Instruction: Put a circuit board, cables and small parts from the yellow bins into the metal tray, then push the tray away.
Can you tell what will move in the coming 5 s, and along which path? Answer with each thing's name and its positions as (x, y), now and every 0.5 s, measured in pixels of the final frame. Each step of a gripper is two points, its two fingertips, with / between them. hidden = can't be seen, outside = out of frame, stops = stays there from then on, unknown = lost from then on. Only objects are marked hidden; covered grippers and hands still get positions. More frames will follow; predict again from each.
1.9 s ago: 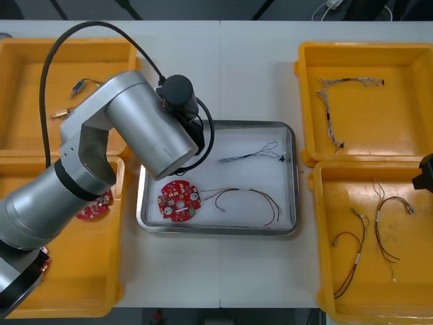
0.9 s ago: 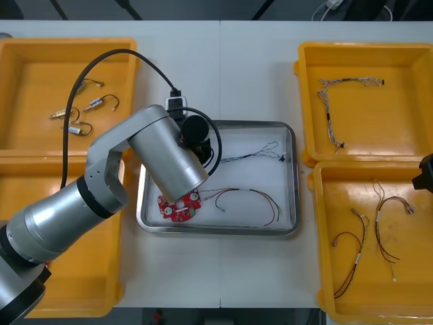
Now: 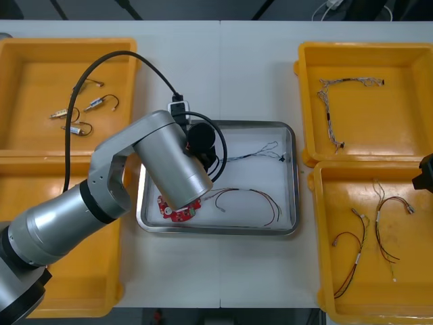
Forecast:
left gripper: (183, 159)/(206, 158) (139, 137)/(157, 130) (95, 115)/(108, 101) (32, 122)/(41, 110) outside outside outside outside outside outside outside
right gripper: (415, 187)/(421, 167) (413, 187)/(420, 167) (411, 186)/(418, 166) (368, 177)/(374, 157) (316, 181)/(321, 161) (272, 192)/(275, 172) (242, 209)/(244, 189) (233, 225)/(235, 205) (230, 239)/(231, 221) (228, 239)/(229, 226) (229, 230)/(230, 225)

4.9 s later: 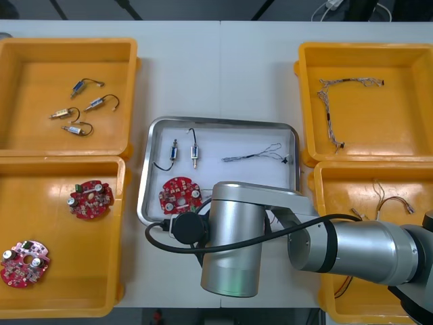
metal tray: (219, 175) (219, 162) (214, 140) (214, 117) (219, 98) (223, 79) (222, 64) (219, 58) stops
round red circuit board: (181, 197) (182, 184) (177, 163) (177, 140) (183, 122) (189, 103) (189, 85) (185, 79) stops
small solenoid with black lead: (194, 150) (195, 138) (189, 118) (187, 98) (191, 80) (195, 63) (197, 47) (194, 41) stops
small solenoid with black lead: (171, 156) (171, 144) (165, 125) (164, 105) (169, 88) (174, 70) (176, 53) (173, 47) stops
grey and white cable: (259, 154) (258, 141) (249, 118) (246, 96) (249, 78) (252, 60) (252, 45) (249, 41) stops
red and black cable: (244, 200) (244, 186) (239, 162) (238, 138) (242, 118) (246, 97) (244, 82) (240, 77) stops
right gripper: (228, 233)/(229, 228) (233, 218)/(233, 214) (232, 191)/(232, 187) (231, 165)/(231, 161) (233, 144)/(233, 140) (235, 124)/(235, 120) (234, 107)/(234, 103) (234, 102)/(235, 97) (230, 108)/(232, 93) (240, 122)/(245, 105) (250, 136)/(258, 117)

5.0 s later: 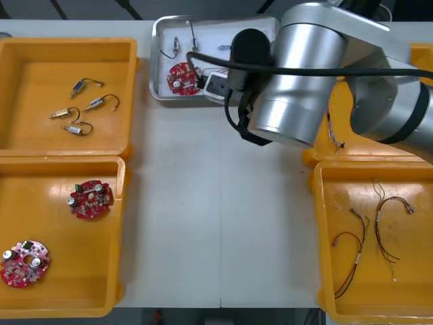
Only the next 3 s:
right gripper: (250, 136)/(258, 117) (311, 145)/(319, 125) (372, 154)/(380, 132) (404, 165)/(412, 143) (412, 175)/(420, 154) (414, 180)/(421, 160) (414, 180)/(421, 160)

